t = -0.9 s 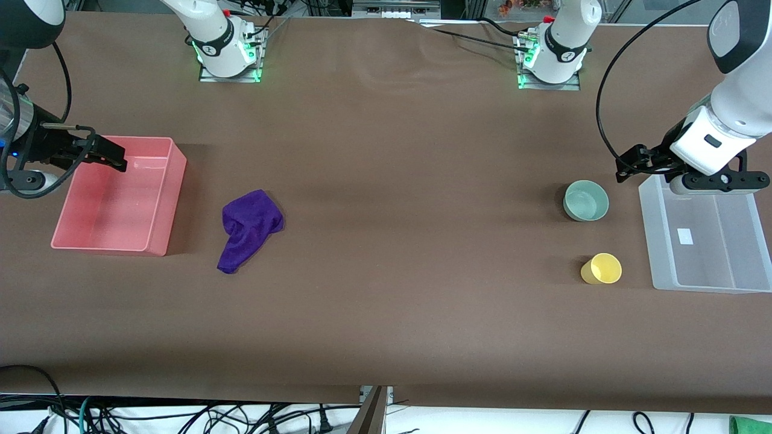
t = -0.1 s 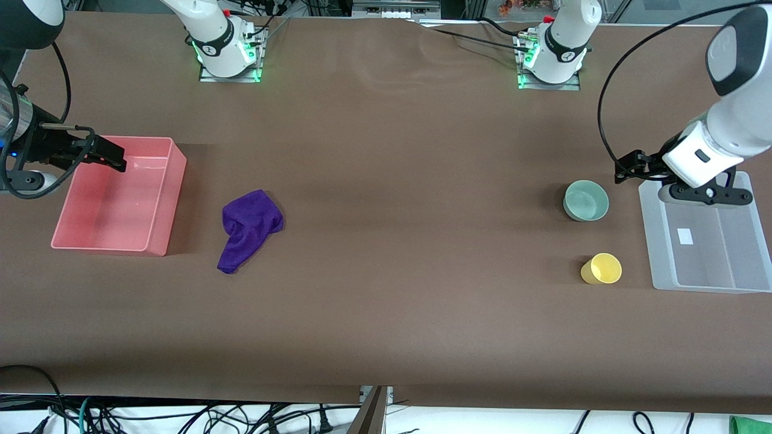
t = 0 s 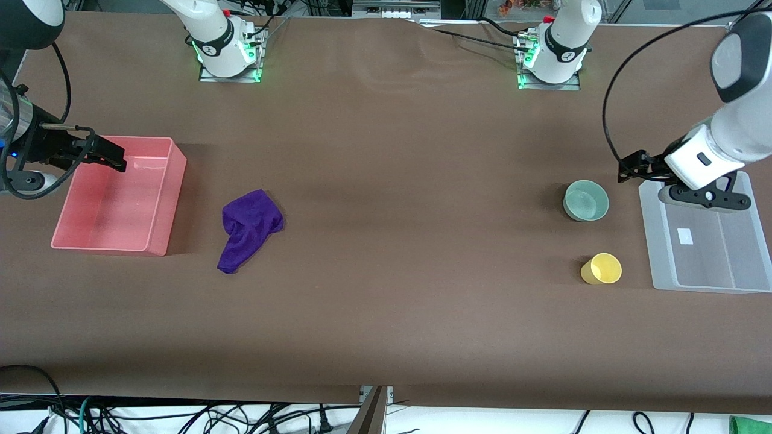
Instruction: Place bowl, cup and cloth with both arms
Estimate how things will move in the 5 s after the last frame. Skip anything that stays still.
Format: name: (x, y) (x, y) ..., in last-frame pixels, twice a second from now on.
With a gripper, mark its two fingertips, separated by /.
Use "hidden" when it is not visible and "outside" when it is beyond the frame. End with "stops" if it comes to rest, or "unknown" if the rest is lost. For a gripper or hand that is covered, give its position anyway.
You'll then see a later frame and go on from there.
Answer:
green bowl: (586, 200) (586, 200) (586, 200) (586, 201) (618, 201) (688, 209) (695, 229) (694, 231) hidden (694, 231) (694, 231)
yellow cup: (602, 269) (602, 269) (602, 269) (602, 269) (602, 269) (602, 269) (602, 269) (602, 269) (600, 269) (619, 255) (674, 227)
purple cloth: (249, 228) (249, 228) (249, 228) (249, 228) (249, 227) (159, 201) (89, 179) (120, 188) (132, 193) stops
robot's left gripper: (621, 178)/(663, 185) (631, 184)/(659, 206) (598, 209)/(621, 229) (596, 214)/(603, 220) (624, 217)/(625, 218) (719, 226)/(720, 227) (707, 234)/(720, 251) (635, 244)/(665, 267) (605, 271)/(622, 282) (619, 272)/(620, 272) (702, 233)/(703, 234)
robot's right gripper: (72, 166)/(121, 167) (102, 185)/(148, 186) (192, 237)/(227, 235) (229, 235)/(260, 233) (243, 231)/(252, 230) (166, 206)/(169, 206) (64, 174)/(67, 174) (93, 175)/(101, 175) (55, 180)/(91, 173) (4, 184)/(58, 171) (35, 171)/(88, 165)

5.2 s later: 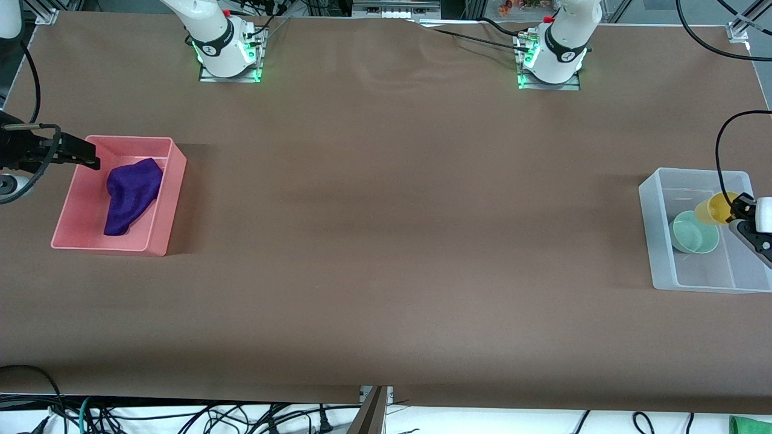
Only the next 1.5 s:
yellow cup: (715, 209) (696, 226) (700, 227) (703, 228)
robot's left gripper: (729, 219)/(732, 221) (702, 216)/(724, 239) (632, 223)/(668, 243) (600, 200)/(644, 209)

